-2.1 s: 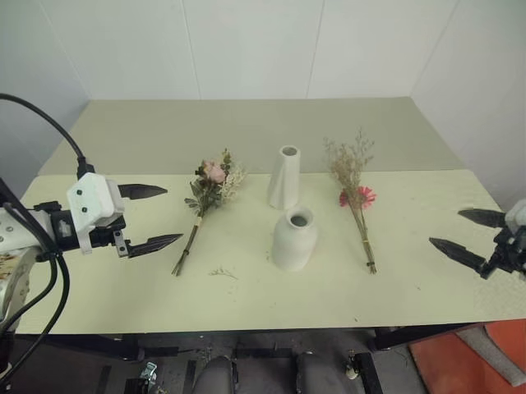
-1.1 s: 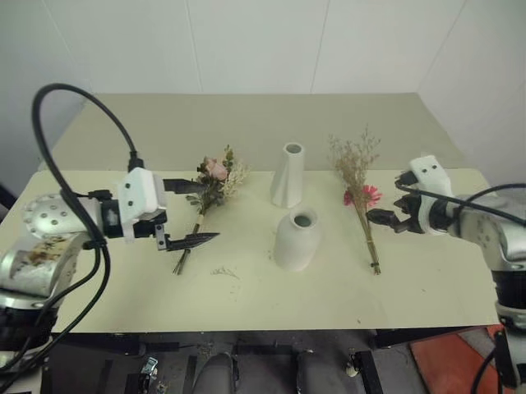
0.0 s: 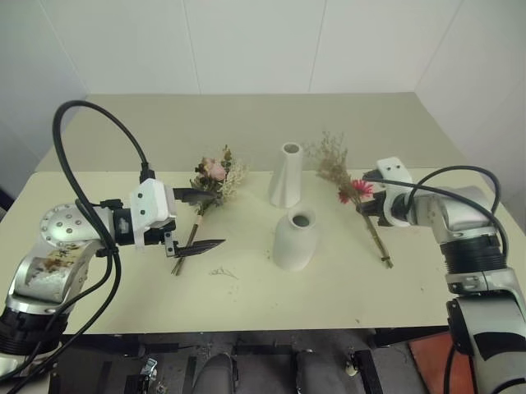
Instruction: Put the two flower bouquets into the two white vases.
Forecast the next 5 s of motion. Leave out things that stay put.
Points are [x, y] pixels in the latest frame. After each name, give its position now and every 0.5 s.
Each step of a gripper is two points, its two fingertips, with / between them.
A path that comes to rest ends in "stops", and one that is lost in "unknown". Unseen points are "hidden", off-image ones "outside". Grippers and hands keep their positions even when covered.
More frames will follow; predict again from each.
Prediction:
dried bouquet with bright pink flowers: [351, 192] [398, 7] [367, 18] [340, 30] [315, 45] [299, 74] [295, 92] [286, 106] [291, 105] stops
left gripper: [217, 196]/[226, 240] [214, 194]/[224, 237] [207, 192]/[218, 235] [197, 190]/[212, 234] [190, 188]/[206, 232] [190, 188]/[206, 232] [190, 188]/[206, 232] [188, 189]/[204, 229] [176, 188]/[199, 217] [195, 203]/[212, 215] [197, 204]/[207, 212]
right gripper: [362, 204]/[357, 209] [391, 18]/[384, 20] [370, 21]/[363, 21] [336, 48]/[329, 48] [306, 76]/[299, 76] [293, 102]/[283, 102] [297, 115]/[274, 119] [314, 130]/[288, 154] [358, 139]/[334, 169] [367, 142]/[346, 178] [374, 143]/[351, 178]

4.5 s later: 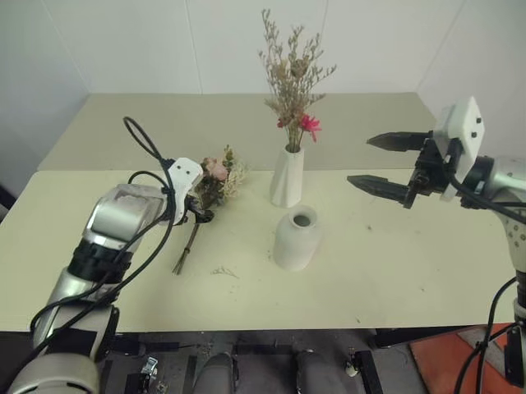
pale pink rose bouquet: [208, 199] [210, 194] [211, 170] [208, 70] [235, 24] [282, 64] [295, 80] [310, 100] [319, 118] [292, 140] [300, 136]
left gripper: [195, 203]/[212, 215] [197, 204]/[207, 212] [199, 182]/[205, 186] [205, 68]/[212, 70] [252, 33]/[259, 34] [298, 97]/[303, 101] [310, 121]/[314, 125] [320, 148]/[325, 153] [324, 171]/[330, 182] [310, 189]/[325, 224] [285, 184]/[300, 222]
right gripper: [367, 142]/[346, 178] [374, 143]/[351, 178] [383, 150]/[359, 185] [401, 181]/[380, 217] [415, 209]/[395, 245] [427, 217]/[403, 252] [434, 220]/[409, 253] [439, 224]/[413, 256] [451, 235]/[426, 270] [448, 232]/[424, 268] [447, 227]/[423, 262]

